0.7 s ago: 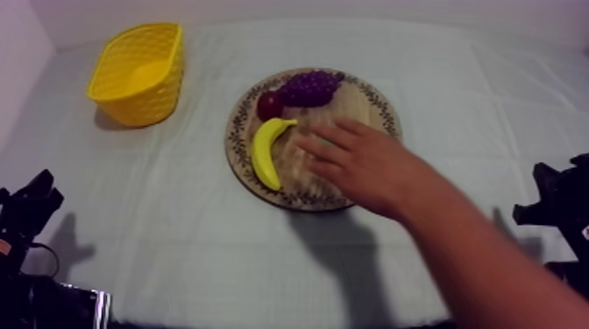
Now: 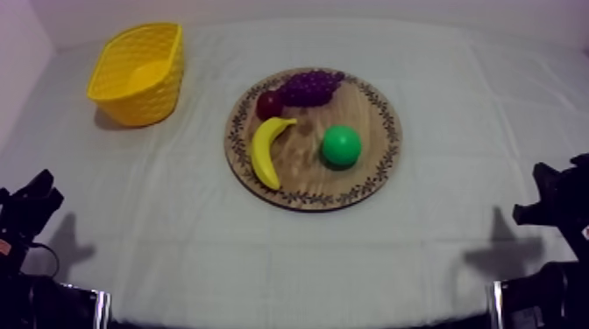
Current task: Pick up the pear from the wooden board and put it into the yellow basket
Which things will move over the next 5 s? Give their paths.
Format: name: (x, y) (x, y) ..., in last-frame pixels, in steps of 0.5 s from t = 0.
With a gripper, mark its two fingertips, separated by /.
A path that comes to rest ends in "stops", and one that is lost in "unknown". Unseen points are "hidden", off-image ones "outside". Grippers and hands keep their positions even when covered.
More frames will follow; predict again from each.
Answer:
robot's left gripper: (48, 177)/(48, 177) (48, 177)/(48, 177) (48, 177)/(48, 177) (49, 145)/(49, 145) (78, 56)/(79, 56) (184, 9)/(184, 9) (314, 30)/(314, 30) (313, 95)/(315, 95) (259, 98)/(328, 111) (260, 116)/(328, 130) (291, 131)/(357, 148)

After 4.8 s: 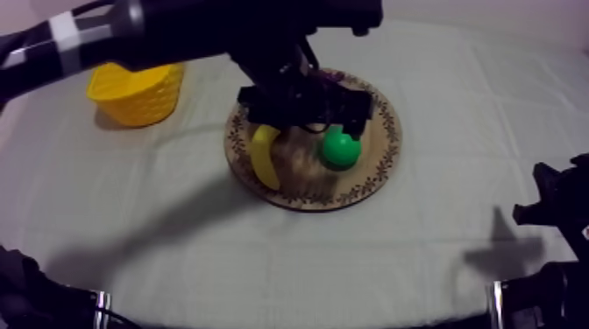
round green pear: (341, 147) (341, 147) (341, 147) (338, 145) (323, 92) (300, 31) hidden (148, 67) (136, 88) stops
robot's left gripper: (282, 125)/(349, 143) (302, 126)/(365, 142) (303, 146)/(360, 161) (311, 146)/(353, 156) (308, 128)/(347, 136) outside outside (128, 65)/(160, 51) (129, 82)/(164, 69) (119, 32)/(129, 29) (71, 65)/(71, 65)

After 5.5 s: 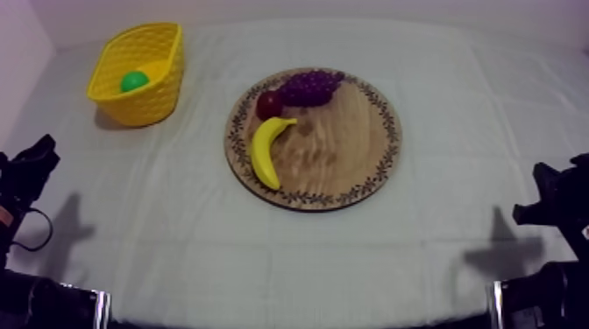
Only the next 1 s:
robot's left gripper: (51, 141)/(51, 141) (51, 163)/(51, 163) (57, 174)/(57, 174)

